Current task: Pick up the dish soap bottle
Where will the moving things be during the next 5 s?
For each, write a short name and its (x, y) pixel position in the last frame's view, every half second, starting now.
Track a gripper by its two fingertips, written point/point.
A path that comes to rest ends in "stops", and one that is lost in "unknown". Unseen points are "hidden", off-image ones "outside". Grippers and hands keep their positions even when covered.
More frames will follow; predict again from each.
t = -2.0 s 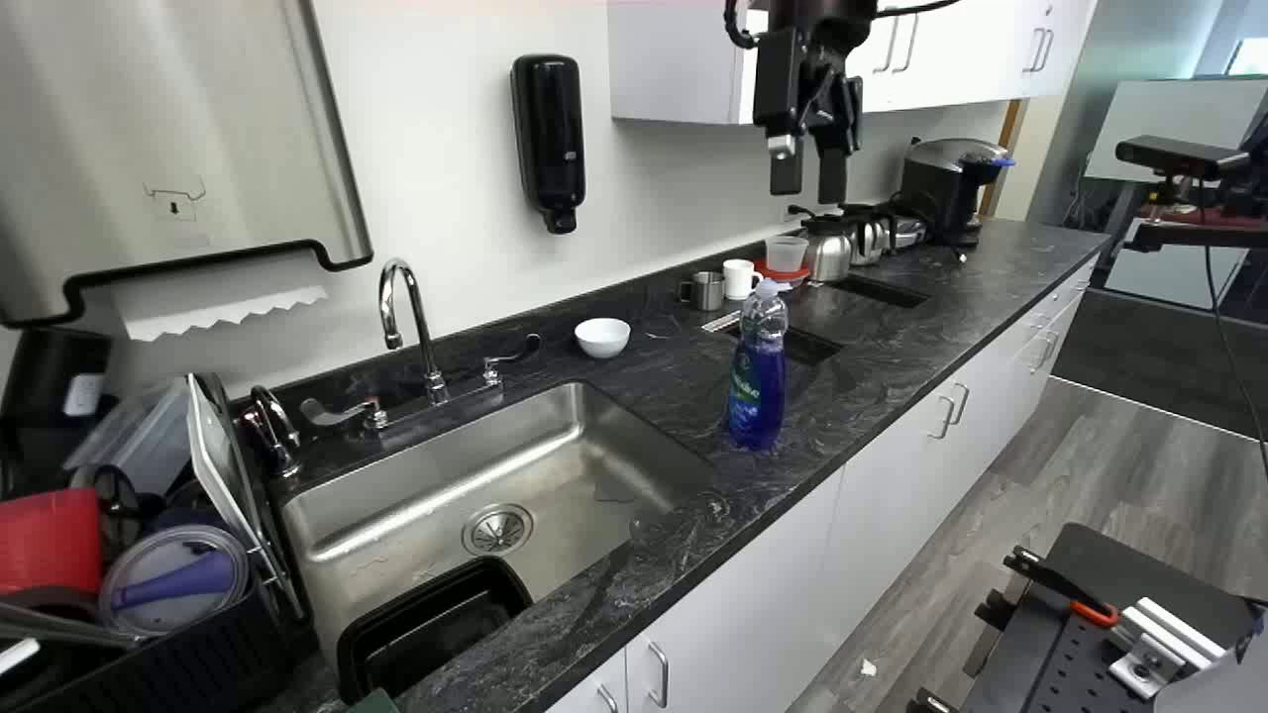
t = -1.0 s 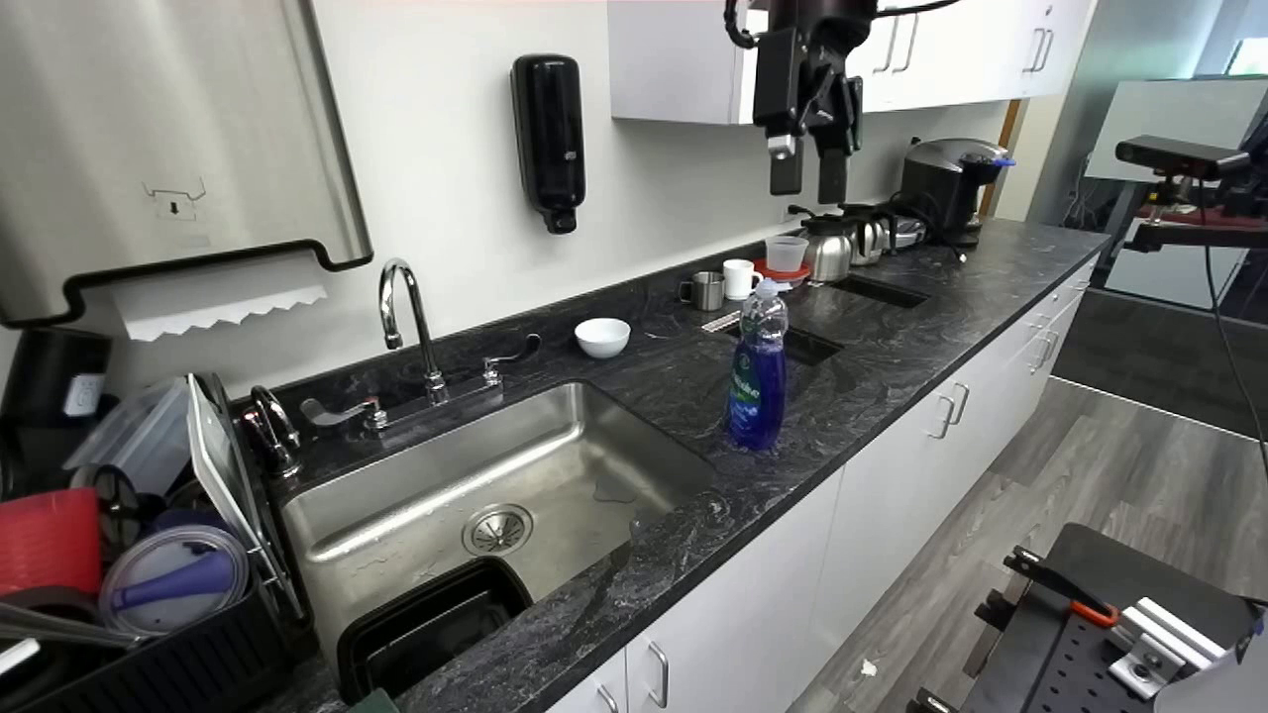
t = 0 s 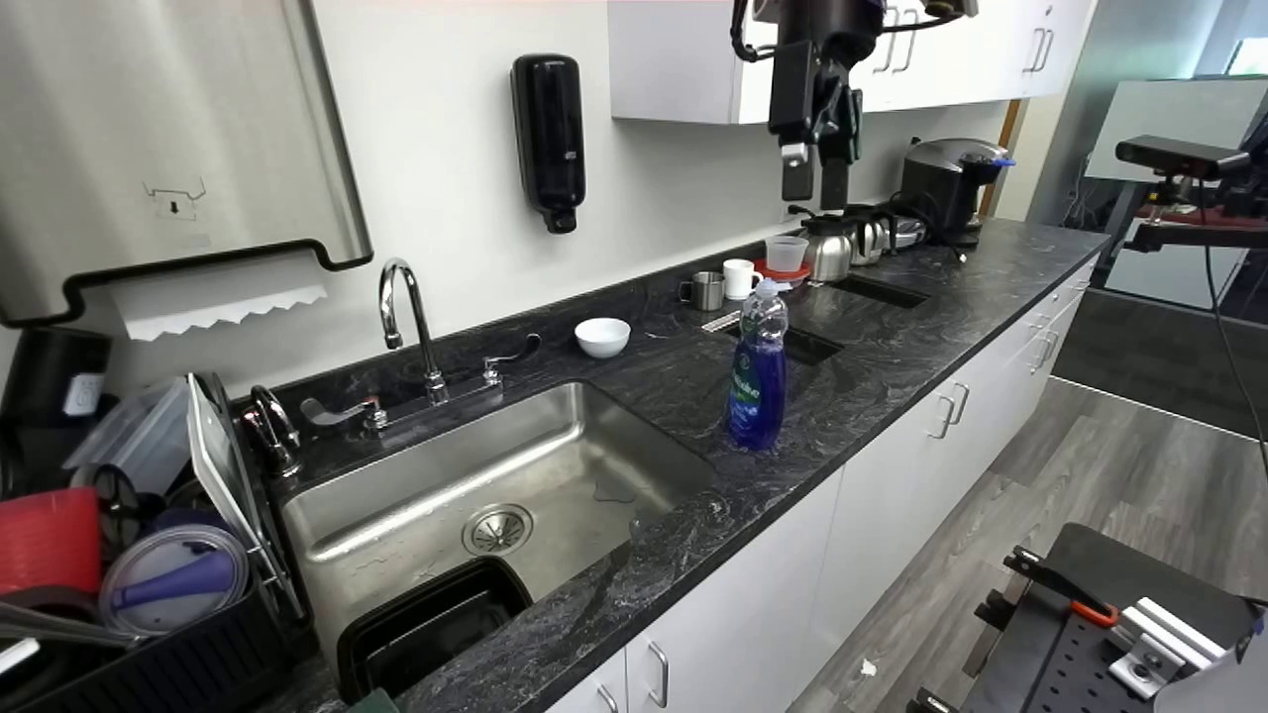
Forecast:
gripper: (829, 209)/(798, 203) (833, 212)/(812, 204) (841, 220)/(841, 210) (856, 235)/(875, 220) (852, 260)/(873, 242) (851, 258)/(872, 240) (858, 272)/(884, 257) (846, 284)/(875, 273) (819, 286)/(848, 280) (815, 299)/(848, 297) (814, 296)/(848, 294)

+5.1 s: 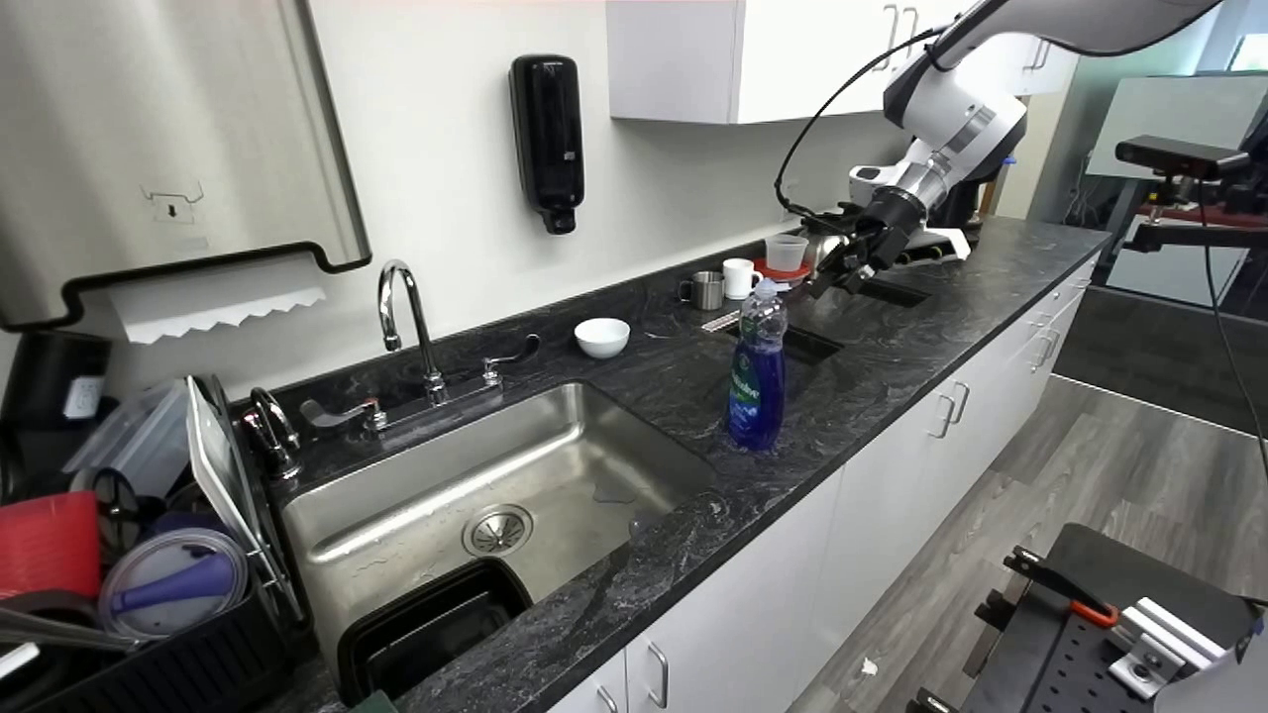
gripper: (814, 296)/(848, 294) (818, 298)/(851, 295) (834, 302)/(868, 304) (802, 308)/(837, 316) (786, 305)/(820, 317) (776, 308)/(816, 317) (772, 307)/(817, 315) (768, 326)/(815, 335) (769, 324)/(816, 334) (777, 306)/(822, 318) (766, 317)/(808, 332)

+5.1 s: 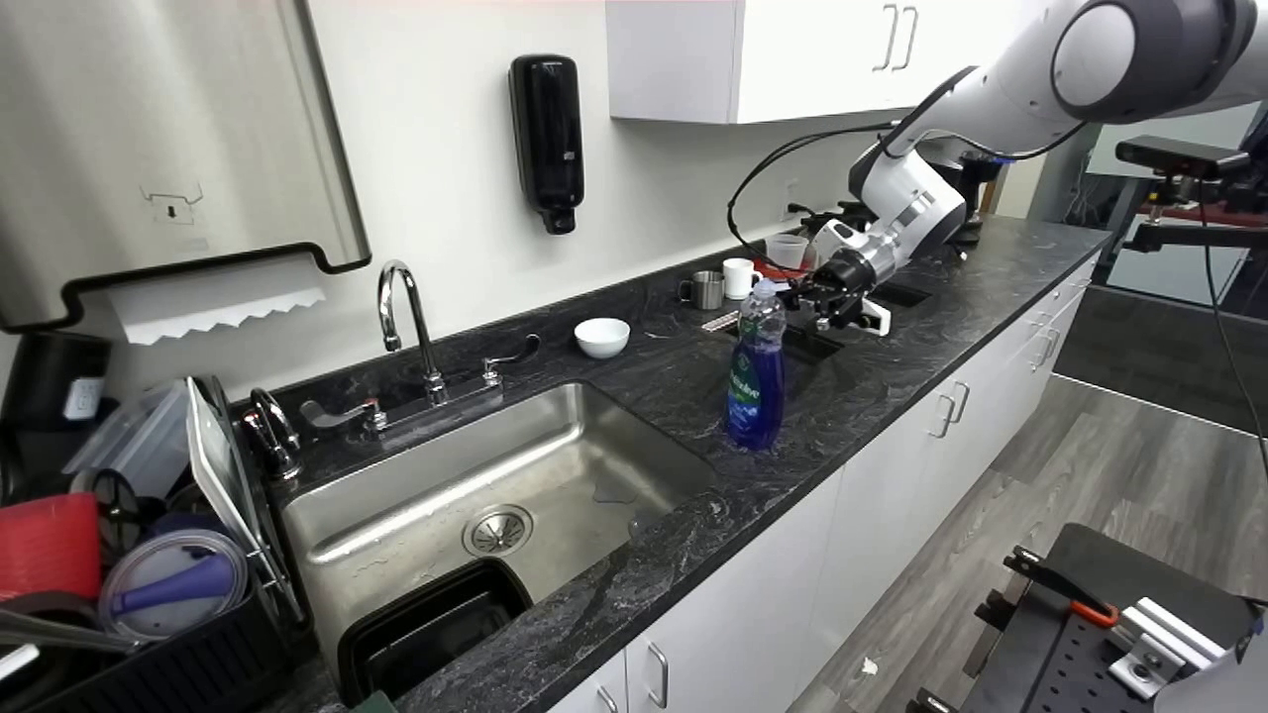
blue dish soap bottle: (757, 372) (756, 372) (755, 373) (755, 374) (755, 374) (753, 380) (751, 382) (757, 371) (763, 358) (772, 348) (773, 348)
gripper: (761, 323)/(802, 338) (749, 330)/(789, 346) (738, 328)/(779, 344) (747, 327)/(791, 336) (750, 330)/(794, 335) (739, 337)/(784, 342) (735, 340)/(773, 345) (741, 335)/(775, 340) (757, 317)/(784, 324) (767, 307)/(789, 316) (766, 309)/(791, 319)

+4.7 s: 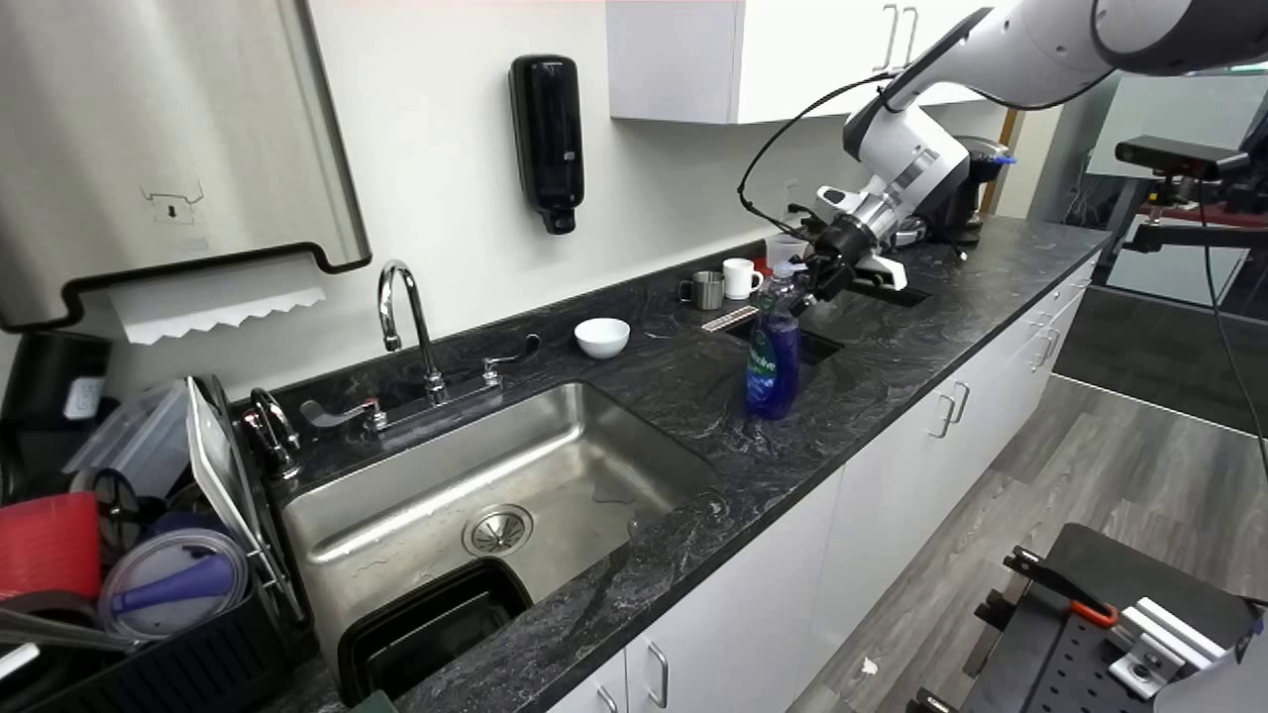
blue dish soap bottle: (775, 345) (773, 350) (771, 356) (767, 363) (777, 378) (796, 410) (795, 418) (785, 420) (772, 421) (761, 420) (755, 418)
gripper: (768, 307)/(792, 316) (764, 311)/(790, 320) (760, 315)/(789, 325) (748, 324)/(778, 335) (740, 362)/(773, 374) (758, 420)/(791, 433) (752, 421)/(782, 436) (740, 427)/(770, 443) (725, 430)/(756, 446) (714, 429)/(745, 446) (710, 425)/(740, 442)

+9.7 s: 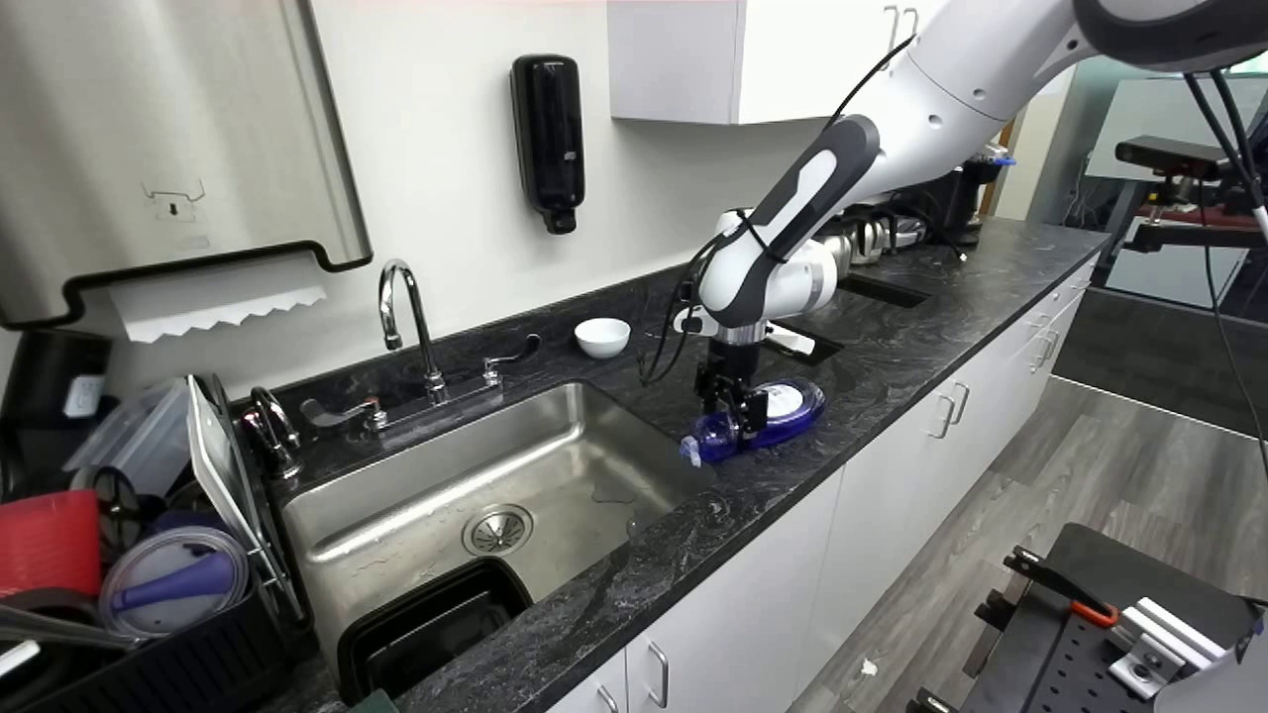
blue dish soap bottle: (757, 420) (758, 421) (758, 422) (755, 421) (742, 416) (730, 402) (728, 385) (731, 375) (735, 364) (747, 361) (759, 358)
gripper: (707, 424)/(741, 449) (705, 429)/(739, 454) (706, 434)/(734, 454) (704, 434)/(731, 454) (691, 428)/(718, 448) (677, 402)/(701, 422) (681, 371)/(703, 389) (689, 348)/(710, 364) (704, 332)/(726, 344) (730, 319)/(754, 328) (744, 315)/(769, 323)

